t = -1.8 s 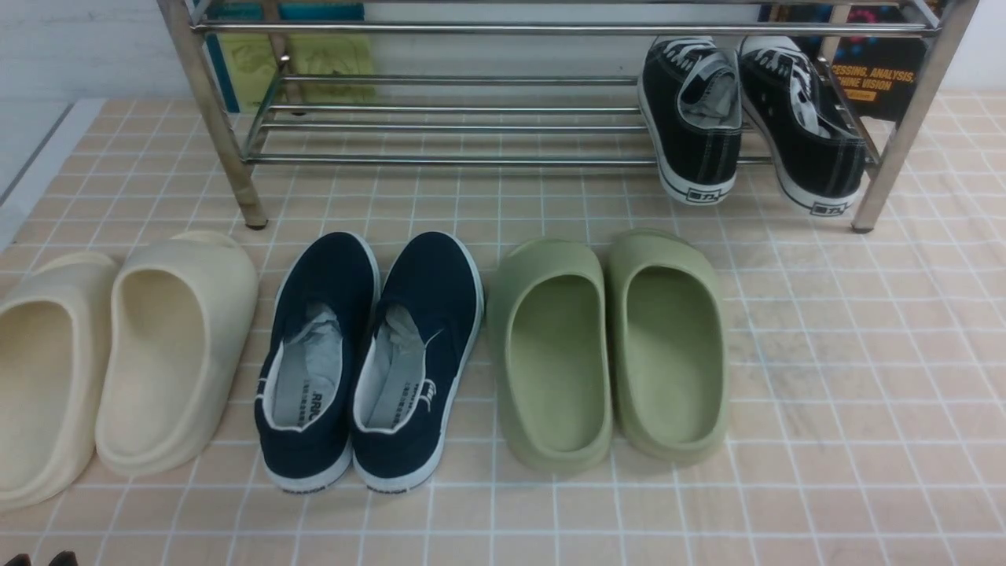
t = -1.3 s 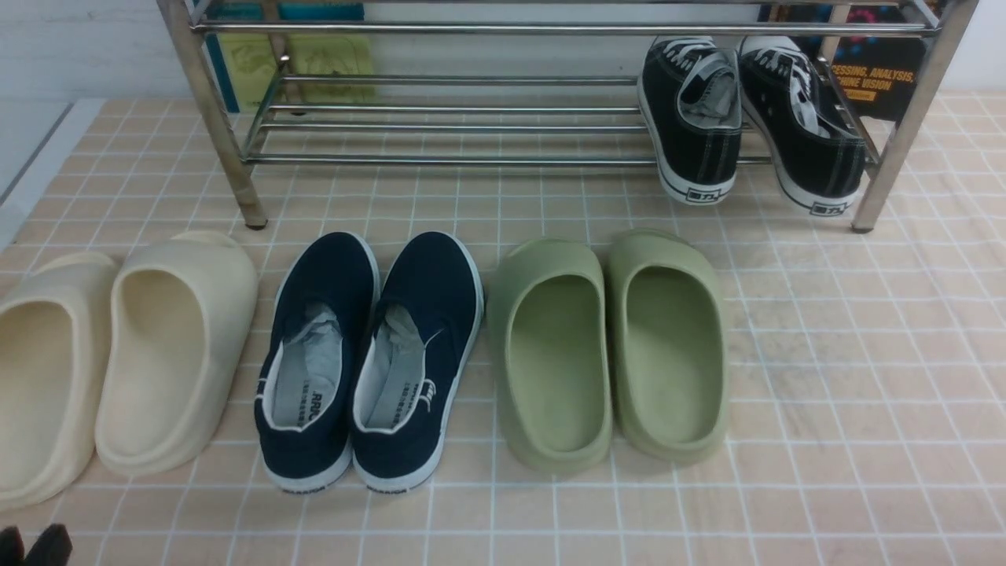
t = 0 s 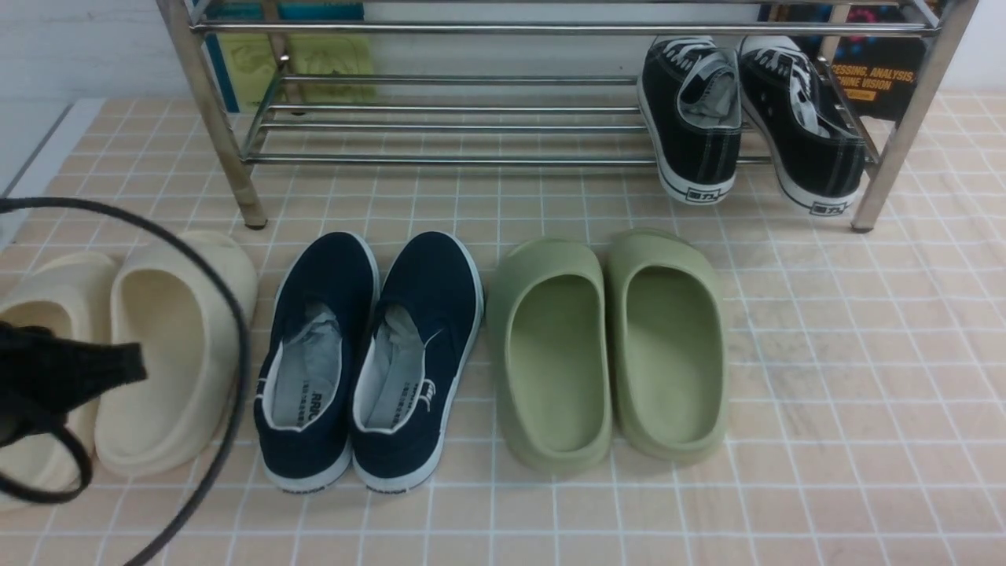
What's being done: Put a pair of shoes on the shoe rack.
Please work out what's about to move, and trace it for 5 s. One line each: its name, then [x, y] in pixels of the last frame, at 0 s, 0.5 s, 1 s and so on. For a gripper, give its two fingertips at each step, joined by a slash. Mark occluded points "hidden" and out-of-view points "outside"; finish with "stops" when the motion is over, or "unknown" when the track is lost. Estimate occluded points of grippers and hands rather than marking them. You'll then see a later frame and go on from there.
navy slip-on shoe: [316, 362] [316, 362] [298, 300] [332, 204] [370, 122] stops
navy slip-on shoe: [415, 362] [415, 362] [414, 362] [413, 362] [412, 362] [412, 362] [412, 362] [407, 339] [402, 223] [453, 122] [452, 113]
robot's left gripper: [96, 337]/[98, 337] [247, 345]/[299, 353] [273, 311]/[281, 312] [328, 138]/[335, 138] [352, 97]/[358, 96] [314, 91]/[359, 86] [334, 302]/[359, 305] [374, 345]/[401, 352] [397, 170]/[402, 170] [453, 93]/[457, 93] [444, 84]/[474, 81]

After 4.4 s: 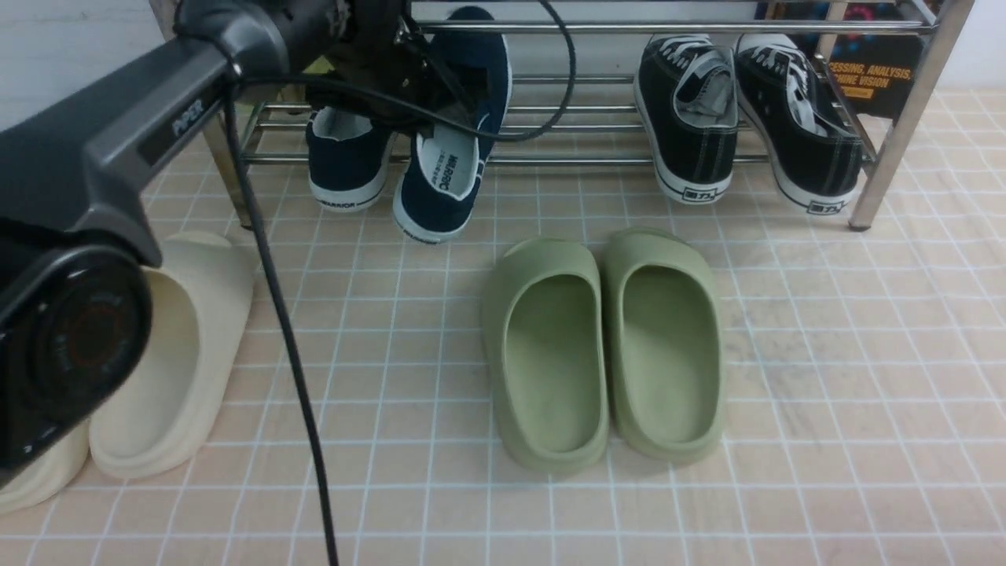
navy slip-on shoe: [453, 126] [452, 112] [450, 115] [447, 115] [453, 113] [468, 101] [472, 113] stops
robot's left gripper: [450, 108]/[454, 108] [447, 88]/[467, 86] [414, 5]/[454, 3] [415, 118]/[455, 123] [439, 116]/[447, 117] [462, 85]/[466, 84] [443, 76]/[483, 66] [363, 116]/[366, 117] [407, 147]/[408, 148] [377, 169]/[378, 169] [361, 148]/[363, 148]

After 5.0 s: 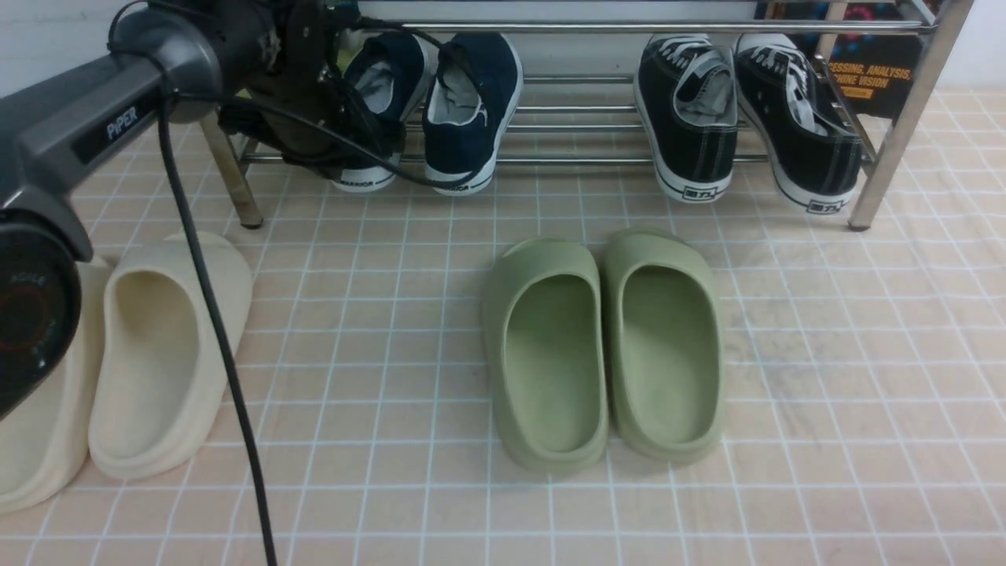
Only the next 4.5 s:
robot's left gripper: [361, 148]/[363, 148] [315, 108]/[318, 108] [160, 232]/[165, 232] [74, 455]/[80, 455] [99, 554]/[105, 554] [98, 554]/[105, 556] [96, 554]/[103, 555] [78, 552]/[88, 554] stops

